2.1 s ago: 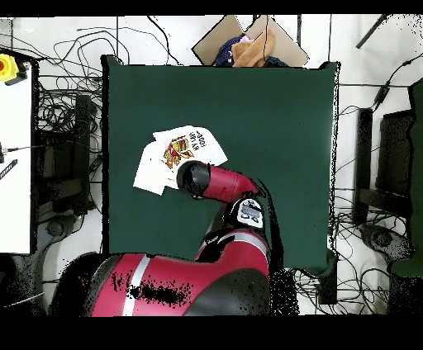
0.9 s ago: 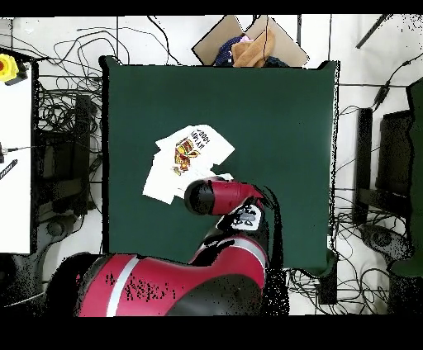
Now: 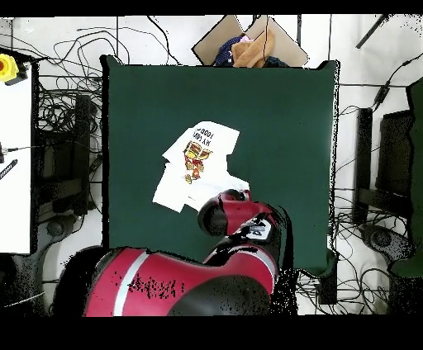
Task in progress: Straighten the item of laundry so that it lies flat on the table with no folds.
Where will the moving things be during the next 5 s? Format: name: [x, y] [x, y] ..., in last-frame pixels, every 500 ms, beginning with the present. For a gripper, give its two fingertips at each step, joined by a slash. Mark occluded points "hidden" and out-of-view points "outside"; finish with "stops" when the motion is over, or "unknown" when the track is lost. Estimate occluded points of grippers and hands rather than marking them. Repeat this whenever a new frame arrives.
white printed T-shirt: [200, 173] [221, 181] [234, 191] [238, 194] stops
gripper: [244, 193]/[244, 193] [266, 210]/[266, 210] [278, 221]/[278, 221] [279, 227]/[279, 227] [265, 242]/[265, 242] [240, 225]/[240, 225] [214, 214]/[214, 214] [193, 214]/[193, 214] [192, 215]/[192, 215] [192, 215]/[195, 215] [193, 215]/[203, 215]

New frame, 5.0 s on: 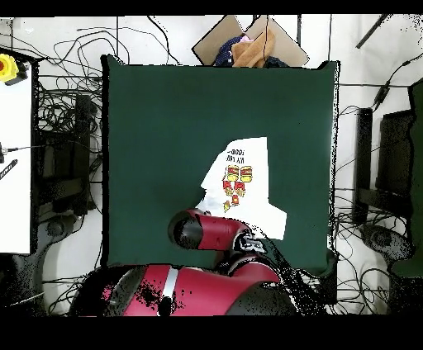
gripper: [193, 215]/[202, 215] [198, 215]/[198, 215] [199, 219]/[199, 219] [199, 222]/[199, 222] [202, 222]/[202, 222] [203, 229]/[203, 229] [205, 226]/[206, 226] [206, 217]/[217, 219] [213, 207]/[224, 210] [209, 209]/[220, 211] [206, 212]/[217, 214]

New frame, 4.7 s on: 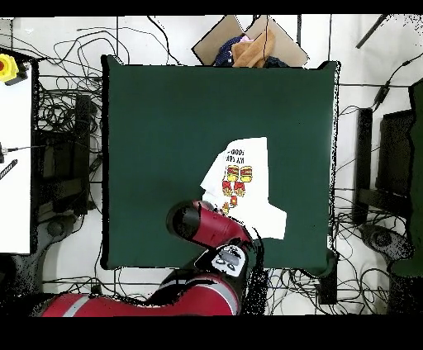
gripper: [208, 210]/[219, 213] [206, 211]/[217, 214] [212, 211]/[223, 213] [226, 201]/[236, 204] [232, 189]/[243, 192] [227, 181]/[237, 184] [229, 172]/[239, 174] [235, 165]/[235, 165] [232, 165]/[232, 165] [228, 171]/[228, 171] [226, 171]/[226, 171]

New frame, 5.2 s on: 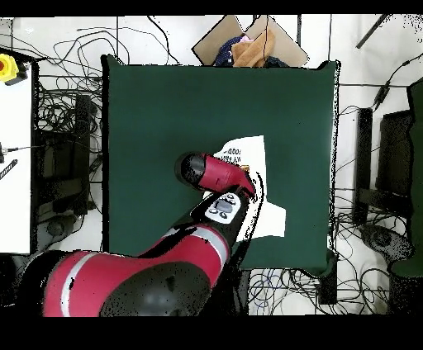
white printed T-shirt: [235, 193] [230, 188] [229, 188] [228, 187] stops
gripper: [221, 170]/[221, 170] [209, 167]/[209, 167] [200, 165]/[200, 165] [197, 165]/[197, 165] [178, 165]/[178, 165] [172, 171]/[172, 171] [174, 168]/[174, 168] [190, 165]/[190, 165] [211, 163]/[211, 163] [228, 169]/[228, 169] [222, 190]/[222, 190]

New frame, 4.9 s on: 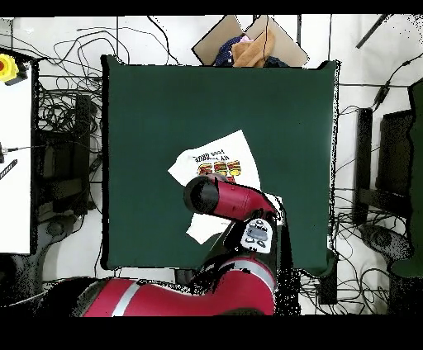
gripper: [225, 184]/[225, 184] [211, 207]/[211, 207] [204, 214]/[204, 214] [204, 214]/[205, 215] [202, 214]/[212, 217] [206, 215]/[206, 215] [202, 214]/[202, 214] [197, 212]/[197, 212] [196, 209]/[196, 209] [201, 212]/[212, 214] [218, 216]/[218, 216]

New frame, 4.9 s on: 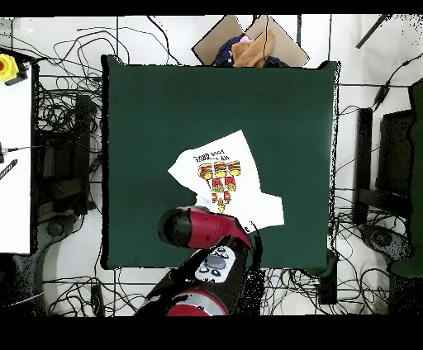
white printed T-shirt: [225, 187] [225, 187] [225, 187] [225, 187] [225, 187] [223, 188] [220, 191] [216, 195] stops
gripper: [212, 215]/[216, 215] [226, 212]/[226, 212] [235, 211]/[235, 211] [232, 214]/[232, 214] [225, 214]/[225, 214] [223, 216]/[223, 216] [213, 220]/[213, 220] [208, 224]/[208, 224] [204, 223]/[204, 223] [200, 225]/[200, 225] [197, 229]/[197, 229]

